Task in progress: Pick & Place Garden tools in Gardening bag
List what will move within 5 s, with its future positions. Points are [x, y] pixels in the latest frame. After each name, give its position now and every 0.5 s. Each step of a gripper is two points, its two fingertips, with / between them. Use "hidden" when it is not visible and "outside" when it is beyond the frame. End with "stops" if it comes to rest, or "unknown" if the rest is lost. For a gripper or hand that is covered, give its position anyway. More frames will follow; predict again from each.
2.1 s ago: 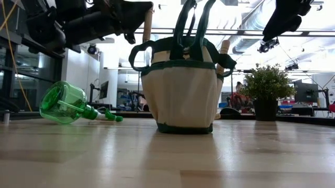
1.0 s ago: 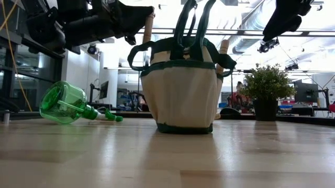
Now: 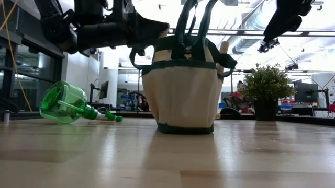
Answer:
wooden-handled garden tool: [153, 58] [151, 80] stops
robot's left gripper: [169, 30]/[168, 26] [169, 29]/[168, 24] [163, 16]/[163, 10] [162, 15]/[163, 8] [153, 17]/[155, 11] [145, 23]/[146, 18] [141, 28]/[141, 23] [139, 31]/[139, 26] stops
robot's right gripper: [265, 36]/[265, 41] [269, 38]/[268, 44] [259, 36]/[261, 42] [228, 56]/[231, 61] [214, 81]/[218, 84] [204, 86]/[209, 90] [197, 91]/[202, 94] [198, 102]/[203, 104] [196, 107]/[204, 109] [209, 116]/[214, 117] [213, 116]/[217, 117]

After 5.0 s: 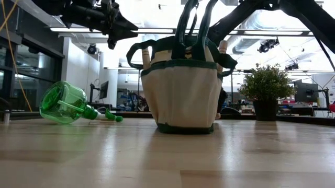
wooden-handled trowel: [194, 116] [194, 116] [194, 116] [194, 116] [195, 114] [196, 111] hidden [182, 23] [163, 2] [160, 3] [160, 3]
robot's left gripper: [138, 33]/[138, 28] [138, 33]/[138, 27] [138, 33]/[138, 27] [138, 33]/[138, 27] [138, 32]/[138, 27] [138, 32]/[138, 27] [140, 23]/[139, 18] [148, 2]/[149, 3] outside outside outside
robot's right gripper: [213, 116]/[217, 117] [218, 118]/[221, 118] [219, 119]/[221, 119] [215, 119]/[217, 120] [217, 119]/[219, 119] [218, 118]/[219, 118] [204, 71]/[206, 74] [177, 10]/[177, 14] outside outside outside

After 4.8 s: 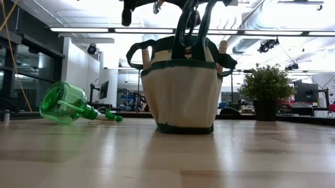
wooden-handled trowel: [159, 3] [161, 3] [160, 3] [158, 4] [158, 4] [157, 4] [154, 5] [149, 6] [146, 4] [137, 2] [123, 3]
robot's left gripper: outside outside/[159, 1] outside/[160, 3] outside/[161, 2] outside outside/[161, 2] outside/[158, 3] outside outside outside outside
robot's right gripper: outside outside outside outside outside outside outside outside [194, 1]/[195, 15] outside/[205, 12] outside/[207, 7]

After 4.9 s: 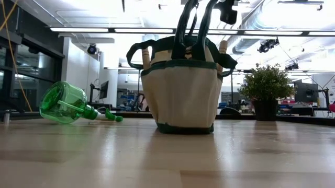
wooden-handled trowel: [123, 2] [124, 7] [136, 27] [145, 34] [148, 42] [149, 50] [148, 56] [148, 53] [149, 63] [146, 72] [146, 74]
robot's left gripper: outside outside outside [145, 6]/[145, 3] [154, 20]/[154, 17] [153, 32]/[152, 29] [152, 35]/[152, 31] [154, 34]/[154, 28] [155, 41]/[155, 36] [154, 41]/[155, 33] [148, 25]/[148, 8]

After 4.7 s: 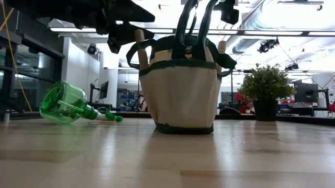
robot's left gripper: [155, 35]/[156, 20] [131, 21]/[126, 1] [56, 16]/outside outside outside outside outside outside outside outside outside
robot's right gripper: outside/[208, 10] outside/[217, 12] outside/[222, 12] [248, 10]/[248, 21] outside/[258, 8] outside/[260, 6] stops

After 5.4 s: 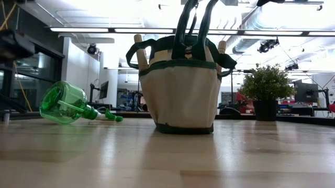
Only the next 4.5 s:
pruning shears: hidden hidden [55, 40] [100, 12] [105, 9] [130, 16] [145, 23] [154, 30] [170, 31] [167, 38]
robot's left gripper: outside [7, 3]/[7, 3] outside outside outside outside outside outside outside outside
robot's right gripper: outside/[260, 6] outside/[259, 6] outside/[254, 0] outside/[274, 1] [293, 17]/[285, 29] [279, 7]/[270, 22] [260, 53]/[257, 60] [265, 51]/[260, 61] [270, 49]/[263, 60] [270, 49]/[263, 60]

